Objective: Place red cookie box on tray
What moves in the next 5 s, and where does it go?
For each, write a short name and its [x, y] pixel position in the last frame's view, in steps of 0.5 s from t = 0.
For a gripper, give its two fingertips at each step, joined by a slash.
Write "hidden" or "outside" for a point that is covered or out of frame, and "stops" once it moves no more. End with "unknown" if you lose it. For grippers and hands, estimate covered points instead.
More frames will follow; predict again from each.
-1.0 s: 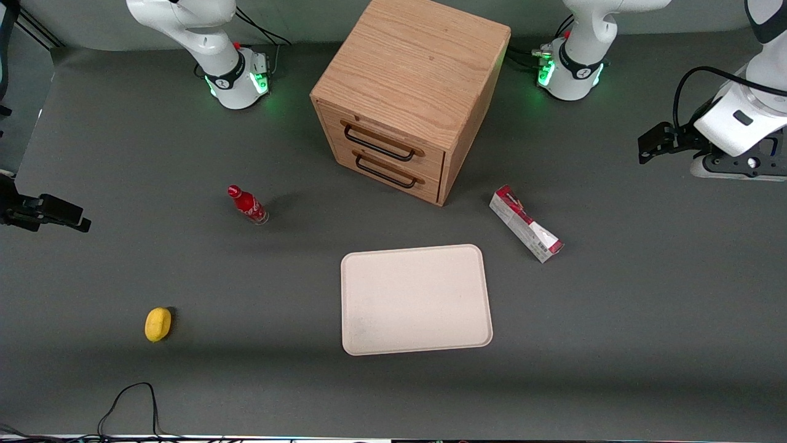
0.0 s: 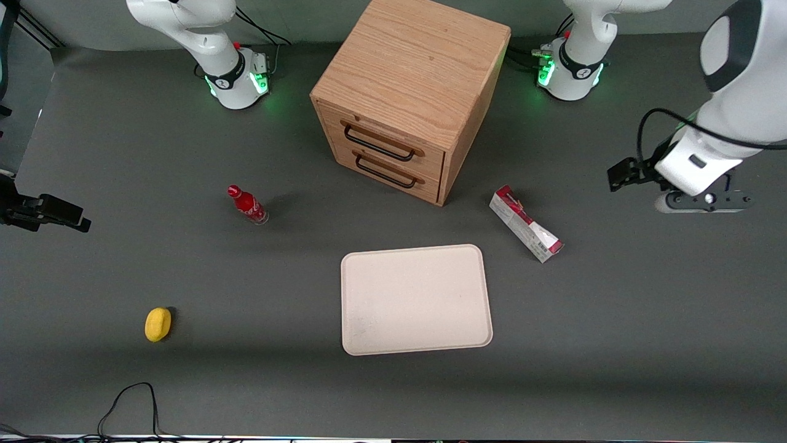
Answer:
red cookie box: [526, 224] [526, 224] [526, 224] [526, 224] [528, 223] [542, 229] [528, 245] [506, 262] [475, 280] [473, 286] [473, 288]
gripper: [612, 188]/[658, 187] [557, 222]/[591, 201] [526, 237]/[549, 213] [520, 233]/[538, 211] [527, 226]/[529, 224] [556, 228]/[557, 227] [561, 238]/[563, 237] [497, 265]/[498, 265] [470, 280]/[471, 280] [470, 289]/[471, 289] [471, 290]/[476, 290]

